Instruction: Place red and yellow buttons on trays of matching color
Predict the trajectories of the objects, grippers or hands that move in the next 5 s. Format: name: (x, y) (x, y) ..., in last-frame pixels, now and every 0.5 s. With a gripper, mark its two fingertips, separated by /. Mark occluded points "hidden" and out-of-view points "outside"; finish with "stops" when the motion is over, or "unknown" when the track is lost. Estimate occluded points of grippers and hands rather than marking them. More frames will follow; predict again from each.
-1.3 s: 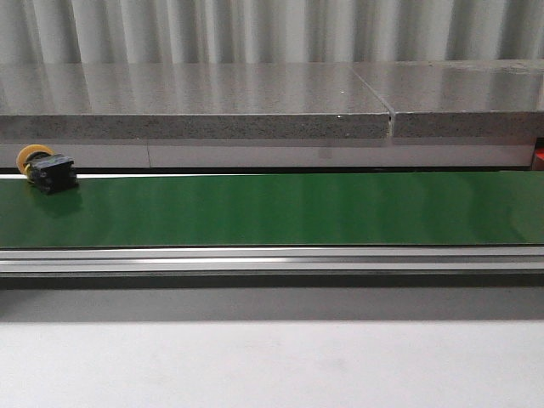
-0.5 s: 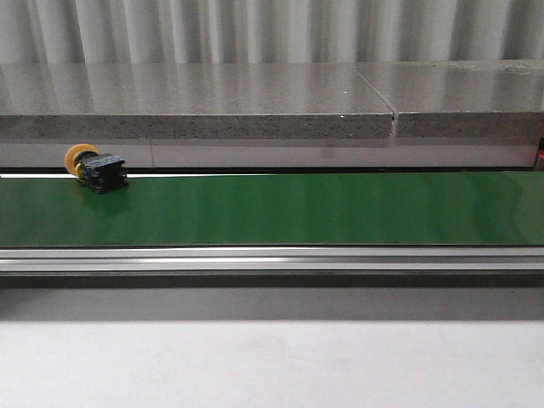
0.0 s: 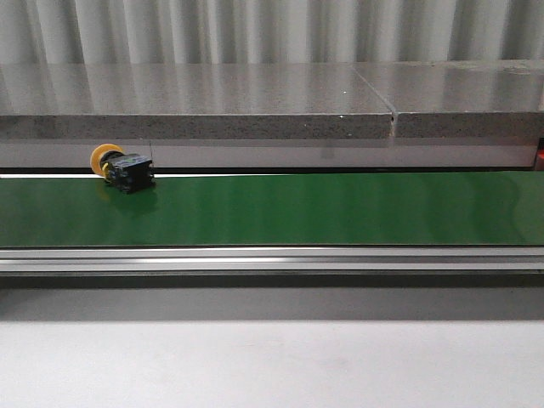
yellow push button: (123, 168) (150, 168) (177, 168) (203, 168) (231, 168) (258, 167) (285, 167) (312, 167) (338, 167) (361, 166) (439, 129)
red mushroom push button: hidden hidden hidden hidden hidden hidden (4, 182) (24, 178) (49, 177) (82, 176) (114, 176)
robot's right gripper: outside outside outside outside outside outside outside (383, 68)/(432, 67) (353, 166)/(387, 154) (356, 172)/(375, 164) (413, 125)/(440, 125)

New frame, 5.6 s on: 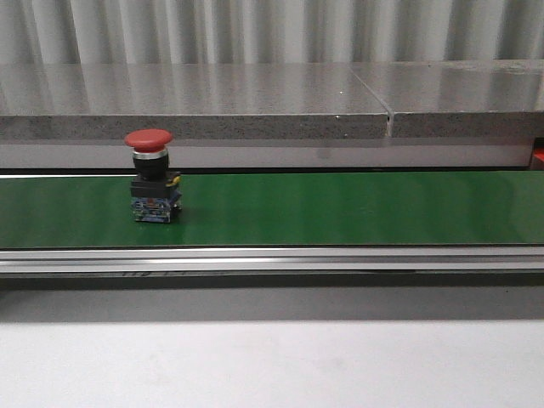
red mushroom push button: (153, 176) (187, 175) (222, 175) (254, 175) (288, 175) (323, 174) (357, 174) (386, 173) (414, 172) (532, 57) hidden
robot's right gripper: outside outside outside outside outside outside (444, 87)/(484, 87) (400, 139)/(432, 139) (390, 150)/(412, 150) (512, 37)/(537, 39) outside

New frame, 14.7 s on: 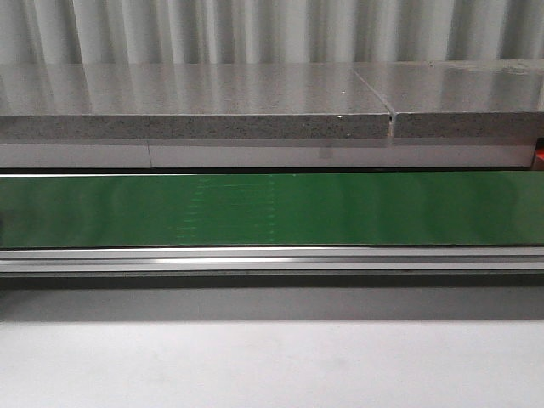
yellow mushroom push button: hidden hidden hidden (54, 180) (86, 179) (118, 179) (150, 179) (181, 179) (214, 178) (247, 178) (281, 178)

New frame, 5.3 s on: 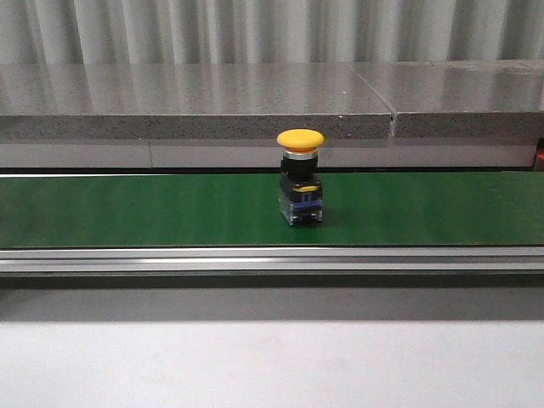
yellow mushroom push button: (301, 178) (336, 177) (371, 176) (407, 175) (429, 156) hidden hidden hidden hidden hidden hidden
red mushroom push button: hidden (2, 190) (26, 186) (50, 182) (80, 181) (112, 181) (146, 181) (181, 180) (217, 180) (253, 179) (280, 179)
robot's right gripper: outside outside (451, 22)/(502, 34) (388, 119)/(439, 127) (413, 158)/(439, 157) outside outside stops

